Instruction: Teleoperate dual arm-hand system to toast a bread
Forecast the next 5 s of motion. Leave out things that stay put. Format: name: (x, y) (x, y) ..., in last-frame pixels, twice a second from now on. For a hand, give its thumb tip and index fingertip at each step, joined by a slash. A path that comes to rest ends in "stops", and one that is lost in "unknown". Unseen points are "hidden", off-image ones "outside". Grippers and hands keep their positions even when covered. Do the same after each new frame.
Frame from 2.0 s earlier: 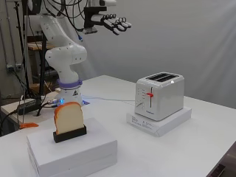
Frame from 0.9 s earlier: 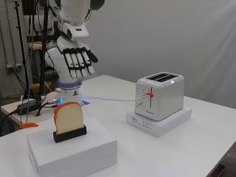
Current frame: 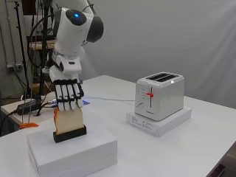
slice of bread: (69, 120) (69, 120) (69, 120) (66, 119) (88, 93) (126, 65) (158, 46) (160, 59) (162, 69) (162, 67) (161, 66)
five-fingered robot hand: (78, 99)/(80, 107) (50, 94)/(37, 102) (62, 93)/(49, 102) (66, 102)/(63, 110) (87, 78)/(89, 81) (121, 53)/(130, 55) (149, 36)/(164, 39) (152, 49)/(167, 53) (154, 58)/(168, 63) (153, 56)/(167, 61) (153, 53)/(166, 59)

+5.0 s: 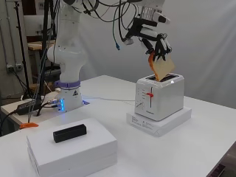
slice of bread: (161, 66) (163, 65) (163, 67) (163, 67) (163, 67) (165, 72) (167, 77) stops
five-fingered robot hand: (153, 53)/(166, 59) (155, 54)/(170, 59) (156, 55)/(170, 62) (156, 56)/(170, 63) (156, 56)/(170, 65) (163, 58)/(176, 63) (170, 60)/(181, 62) (163, 74)/(170, 82) (156, 87)/(159, 101) (152, 96)/(153, 114) (152, 99)/(154, 116)

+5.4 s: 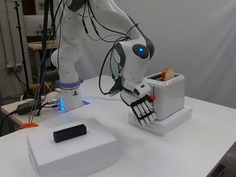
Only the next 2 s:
slice of bread: (168, 79) (168, 79) (168, 81) (168, 83) (169, 85)
red toaster lever: (152, 97) (152, 97) (153, 99) (154, 102) (155, 105)
five-fingered robot hand: (152, 101)/(155, 118) (147, 97)/(149, 115) (146, 82)/(151, 95) (147, 63)/(154, 71) (148, 45)/(158, 48)

